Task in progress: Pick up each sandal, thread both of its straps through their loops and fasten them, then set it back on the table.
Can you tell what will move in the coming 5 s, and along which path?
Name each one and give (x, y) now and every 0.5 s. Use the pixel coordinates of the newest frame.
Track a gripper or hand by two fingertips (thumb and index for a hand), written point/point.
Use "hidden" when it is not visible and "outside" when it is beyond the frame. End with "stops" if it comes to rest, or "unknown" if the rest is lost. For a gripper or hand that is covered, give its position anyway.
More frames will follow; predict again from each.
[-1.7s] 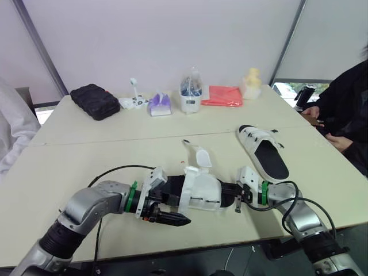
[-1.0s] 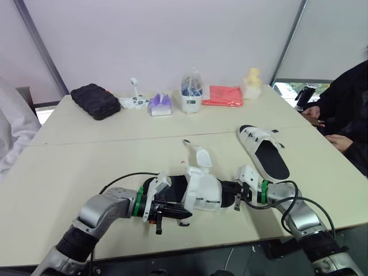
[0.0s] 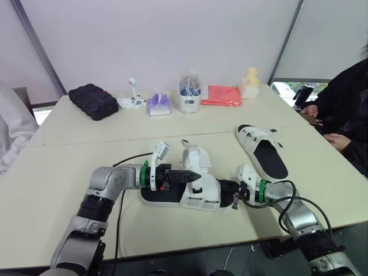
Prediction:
white sandal with black insole: (189, 191) (188, 191) (188, 191) (188, 191) (187, 191) (186, 191) (186, 191) (185, 189) (183, 184) stops
left gripper: (201, 176)/(199, 177) (200, 189)/(198, 189) (196, 205)/(194, 201) (185, 224)/(182, 211) (194, 218)/(190, 206) (193, 228)/(190, 220) (192, 238)/(190, 234) (194, 229)/(192, 227) (201, 176)/(199, 177) (191, 140)/(189, 142) (190, 149)/(188, 148)
right gripper: (214, 183)/(214, 187) (213, 183)/(213, 186) (212, 182)/(212, 186) (212, 182)/(212, 186) (211, 182)/(211, 185) (210, 181)/(210, 185) (210, 181)/(210, 185) (209, 180)/(208, 183) (207, 177)/(206, 180) stops

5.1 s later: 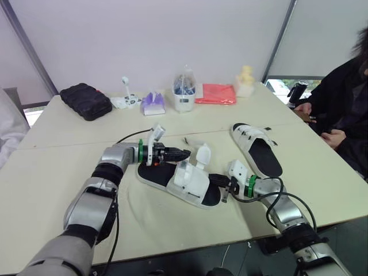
white sandal with black insole: (181, 183) (181, 183) (181, 183) (181, 183) (186, 185) (191, 187) (194, 191) (191, 192) stops
left gripper: (191, 153)/(189, 151) (195, 140)/(193, 139) (198, 144)/(196, 143) (196, 152)/(193, 151) (188, 167)/(187, 164) (181, 176)/(179, 172) (176, 156)/(174, 154) (197, 147)/(195, 147) (204, 142)/(200, 144) (206, 141)/(197, 152) (212, 140)/(200, 155)
right gripper: (205, 176)/(204, 179) (205, 176)/(204, 179) (205, 176)/(204, 179) (204, 176)/(204, 179) (212, 179)/(211, 183) (221, 184)/(220, 187) (227, 187)/(226, 191) (222, 186)/(222, 190) (219, 184)/(218, 188) stops
hand on the left: (294, 110)/(310, 118) (294, 110)/(310, 118) (294, 110)/(310, 118) (294, 110)/(310, 118) (300, 110)/(315, 118) (305, 110)/(321, 119) (307, 111)/(323, 120) (300, 108)/(316, 117) (298, 108)/(314, 116) stops
hand on the right: (323, 133)/(321, 136) (323, 133)/(321, 136) (323, 133)/(321, 136) (323, 133)/(322, 137) (329, 134)/(327, 137) (334, 135)/(332, 138) (334, 135)/(332, 138) (326, 132)/(325, 135) (324, 131)/(323, 134) stops

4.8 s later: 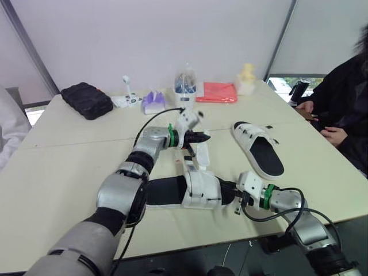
left gripper: (210, 137)/(195, 156) (214, 144)/(206, 153) (217, 150)/(214, 152) (215, 156)/(210, 166) (212, 174)/(205, 158) (216, 191)/(207, 178) (229, 187)/(227, 185) (226, 173)/(223, 174) (224, 175)/(221, 176) (223, 180)/(220, 180) (221, 184)/(219, 184)
hand on the left: (296, 108)/(312, 116) (295, 109)/(312, 117) (295, 110)/(311, 118) (294, 109)/(309, 119) (295, 110)/(308, 120) (296, 111)/(308, 122) (296, 112)/(309, 122) (295, 112)/(307, 122) stops
hand on the right: (325, 128)/(321, 132) (323, 130)/(320, 134) (320, 132)/(320, 135) (320, 133)/(319, 135) (321, 134)/(320, 137) (323, 135)/(321, 138) (321, 135)/(321, 138) stops

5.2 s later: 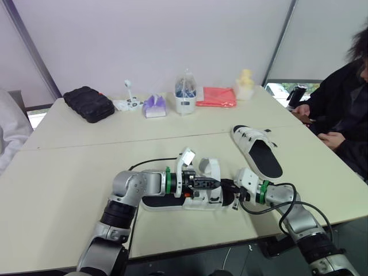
left gripper: (221, 184)/(219, 185) (221, 186)/(219, 187) (221, 189)/(219, 189) (221, 191)/(219, 189) (220, 191)/(218, 189) (221, 193)/(219, 191) (224, 198)/(221, 197) (225, 200)/(222, 198) (223, 197)/(220, 195) (221, 194)/(218, 193) (220, 199)/(217, 197)
hand on the left: (292, 112)/(305, 122) (291, 112)/(304, 122) (292, 112)/(304, 122) (292, 112)/(304, 122) (291, 113)/(304, 123) (293, 113)/(306, 123) (297, 114)/(310, 123) (299, 114)/(312, 123) stops
hand on the right: (319, 135)/(318, 137) (318, 134)/(317, 137) (318, 135)/(317, 137) (318, 135)/(317, 138) (318, 136)/(317, 138) (320, 135)/(319, 138) (324, 137)/(323, 140) (326, 137)/(325, 140) stops

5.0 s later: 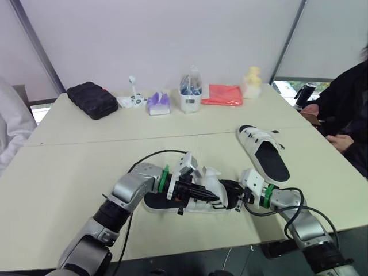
white sandal with black insole: (192, 195) (192, 195) (193, 195) (193, 195) (192, 194) (191, 191) (191, 189) (190, 186) (190, 191) stops
left gripper: (220, 199)/(217, 197) (222, 200)/(220, 198) (224, 204)/(221, 202) (223, 211)/(220, 209) (225, 196)/(223, 195) (225, 188)/(222, 187) (224, 179)/(222, 179) (224, 171)/(221, 171) (222, 178)/(219, 177) stops
hand on the right: (327, 136)/(326, 139) (327, 136)/(326, 139) (328, 137)/(327, 140) (328, 139)/(327, 142) (327, 137)/(325, 140) (324, 136)/(323, 139) (322, 135)/(321, 138) (320, 133)/(319, 136) (324, 136)/(322, 139) stops

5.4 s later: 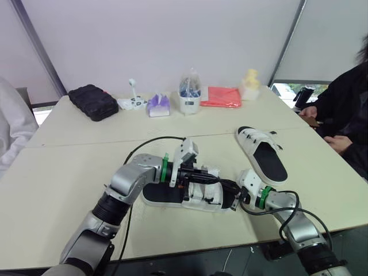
left gripper: (220, 180)/(217, 178) (220, 188)/(210, 176) (218, 191)/(209, 180) (219, 191)/(210, 178) (221, 191)/(212, 176) (223, 189)/(219, 183) (221, 185)/(219, 185) (221, 185)/(219, 186) (224, 193)/(221, 192) (227, 201)/(224, 200) (225, 202)/(223, 201)
hand on the right: (325, 137)/(324, 140) (324, 137)/(322, 139) (322, 136)/(321, 139) (322, 136)/(321, 139) (322, 136)/(321, 139) (322, 137)/(321, 140) (322, 137)/(321, 139) (322, 138)/(322, 140) (329, 131)/(323, 136) (345, 127)/(333, 136) (343, 136)/(331, 146)

